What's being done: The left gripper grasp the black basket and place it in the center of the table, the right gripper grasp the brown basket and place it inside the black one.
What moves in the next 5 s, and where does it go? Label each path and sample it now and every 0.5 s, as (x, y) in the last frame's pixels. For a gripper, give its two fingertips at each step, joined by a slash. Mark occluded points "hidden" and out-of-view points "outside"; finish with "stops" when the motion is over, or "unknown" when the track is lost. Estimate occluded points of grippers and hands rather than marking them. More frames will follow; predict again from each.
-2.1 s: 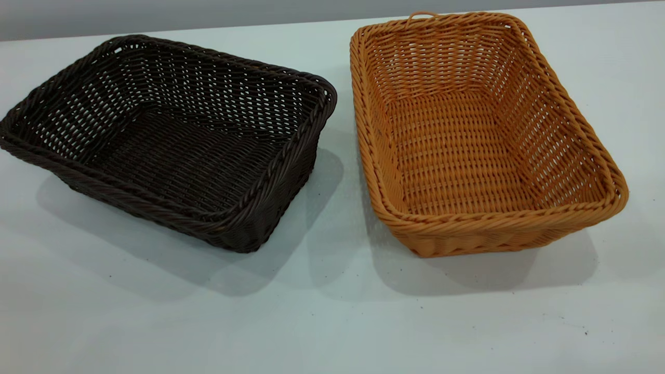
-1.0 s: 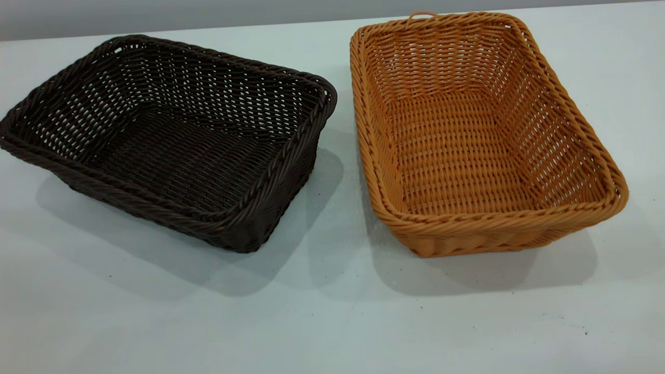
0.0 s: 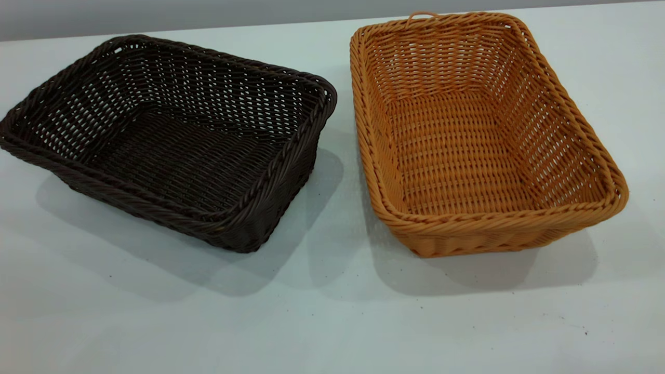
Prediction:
right gripper: outside outside outside outside outside (531, 38)/(562, 114) (461, 108)/(484, 173) (434, 148)/(455, 209) (432, 166)/(451, 224) (429, 191)/(448, 246) (445, 199)/(463, 252)

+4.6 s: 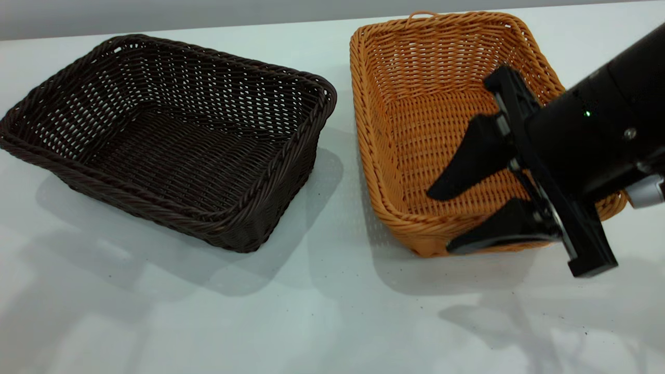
brown wicker basket: (482, 135) (482, 133) (481, 132) (480, 130) (498, 104) (529, 59) (556, 21) hidden hidden hidden hidden
left gripper: outside outside outside outside outside outside outside (153, 100)/(162, 88) (186, 166)/(195, 153) (222, 193)/(230, 179) (257, 202)/(265, 187)
right gripper: (428, 194)/(448, 248) (447, 200)/(465, 252) (467, 206)/(483, 257) (470, 204)/(475, 247) (504, 174)/(509, 209) (563, 121)/(574, 147) (612, 77)/(630, 96) outside outside outside outside

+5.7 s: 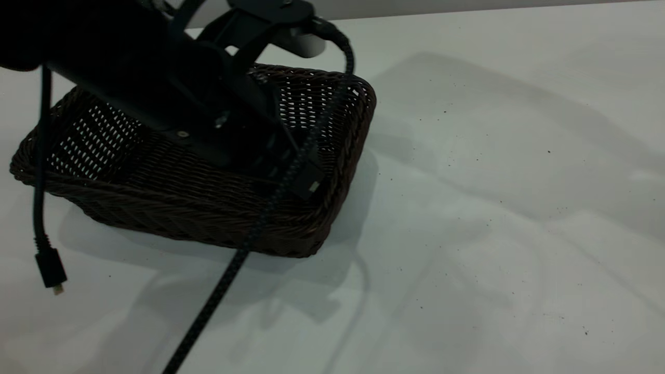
black wicker basket: (197, 158) (235, 175) (247, 172) (258, 169) (268, 166) (278, 162) (287, 162) (291, 162) (295, 162) stops
left gripper: (308, 193)/(315, 175) (338, 222)/(346, 198) (374, 199)/(384, 169) (391, 197)/(400, 168) (408, 194)/(416, 166) (424, 191)/(432, 164) (434, 187)/(440, 159) (438, 183)/(443, 154) (436, 185)/(442, 155) (407, 163)/(415, 136) (378, 142)/(389, 117)

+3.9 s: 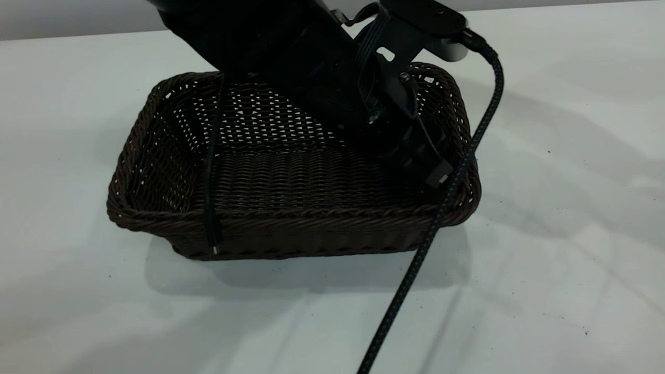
brown wicker basket: hidden hidden hidden (640, 2) (596, 4) (383, 25) (278, 54) (243, 82) (266, 99) (279, 108) (281, 121)
left gripper: (441, 188)/(446, 158) (412, 167)/(419, 139) (383, 145)/(393, 120) (354, 120)/(367, 97) outside outside outside outside outside outside outside
right gripper: outside outside outside outside outside (551, 37)/(597, 44) (462, 67)/(504, 67) (423, 98)/(462, 92) (434, 118)/(471, 109) (439, 125)/(475, 117) (439, 139)/(474, 131)

